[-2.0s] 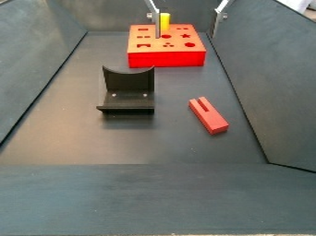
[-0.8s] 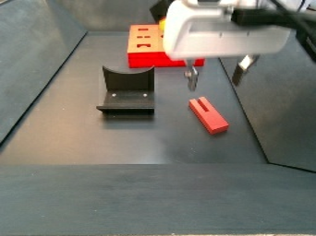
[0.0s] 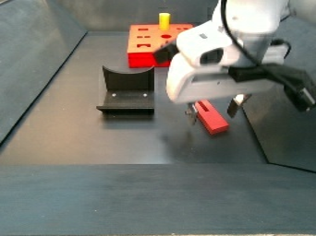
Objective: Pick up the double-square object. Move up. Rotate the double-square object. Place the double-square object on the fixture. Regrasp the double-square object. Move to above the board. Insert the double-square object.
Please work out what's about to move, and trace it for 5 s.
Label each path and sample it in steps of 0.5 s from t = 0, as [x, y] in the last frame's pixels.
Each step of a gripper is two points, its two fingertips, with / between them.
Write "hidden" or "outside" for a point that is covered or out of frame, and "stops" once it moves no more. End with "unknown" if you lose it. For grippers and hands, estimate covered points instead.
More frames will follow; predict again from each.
red two-pronged double-square block: [208, 115] [208, 116] [207, 116] [208, 111] [209, 104] [205, 83] [202, 67] [206, 69] [208, 70] [213, 72] [216, 74]
gripper: [194, 121]/[228, 115] [193, 127]/[226, 121] [204, 126]/[219, 123] [206, 121]/[220, 118] [208, 114]/[223, 112] [198, 91]/[214, 88] [195, 76]/[212, 76] [195, 76]/[213, 78] [195, 74]/[213, 80] [197, 73]/[212, 82] [199, 73]/[209, 82]

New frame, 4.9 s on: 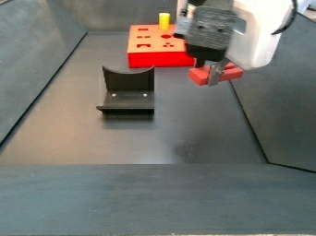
red two-pronged double-square block: [216, 74] [217, 77] [218, 79] [218, 82] [216, 84] [213, 84] [210, 85] [206, 98] [203, 114] [201, 118] [200, 120]
gripper: [199, 73]/[210, 82] [202, 72]/[207, 83] [205, 73]/[203, 82] [208, 74]/[200, 81] [210, 75]/[197, 80] [212, 76]/[195, 78] [213, 77]/[194, 77] [210, 94]/[193, 93] [206, 107]/[190, 107] [214, 112]/[179, 111] [218, 96]/[181, 94]

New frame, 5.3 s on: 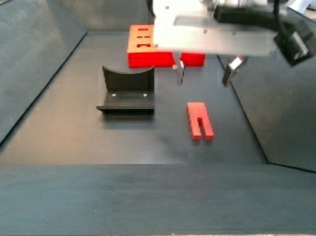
gripper: [221, 85]/[182, 83] [221, 77]/[185, 82] [216, 76]/[189, 88] [210, 73]/[196, 91] [203, 71]/[203, 93] [197, 71]/[211, 94] [191, 72]/[217, 93] [186, 74]/[222, 90] [184, 77]/[224, 87] [183, 80]/[223, 83] [183, 90]/[221, 93]

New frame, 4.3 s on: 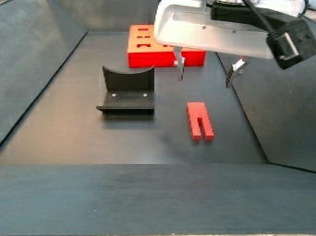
red two-pronged double-square block: [200, 121] [200, 121] [200, 121] [201, 118] [203, 110] [205, 102] [210, 80] [212, 59] [202, 38] [180, 26] [161, 21]
gripper: [183, 79]/[224, 85] [183, 84]/[223, 87] [182, 100]/[219, 102] [180, 111]/[215, 113] [190, 108]/[206, 110] [192, 94]/[209, 95] [194, 76]/[213, 78] [199, 52]/[219, 54] [192, 32]/[212, 34] [167, 21]/[187, 23] [151, 15]/[170, 18]

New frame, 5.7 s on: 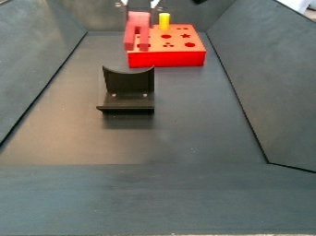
red two-pronged double-square block: [138, 31] [126, 32] [127, 43] [128, 64] [127, 72] [127, 80] [127, 85] stops
gripper: [129, 23]/[148, 25] [116, 22]/[135, 23] [117, 26]/[136, 26] [119, 59]/[136, 59] [119, 77]/[135, 76] [109, 77]/[144, 77] [104, 54]/[142, 54] [101, 29]/[142, 28] [104, 6]/[145, 4] [104, 9]/[145, 5] [103, 10]/[145, 7]

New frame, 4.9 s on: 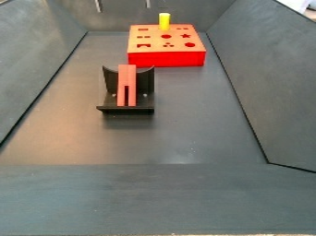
red two-pronged double-square block: [127, 85] [127, 85] [127, 85] [127, 85] [127, 85] [127, 85] [127, 85] [128, 85] [129, 85] [127, 65] [124, 37]
gripper: [103, 11]/[145, 7] [104, 9]/[147, 7] [105, 8]/[149, 6] [107, 7]/[151, 4] [105, 6]/[150, 3] [110, 37]/[151, 34] [112, 61]/[150, 58] [114, 80]/[149, 76] [120, 81]/[141, 79] [120, 60]/[137, 59] [117, 32]/[135, 32]

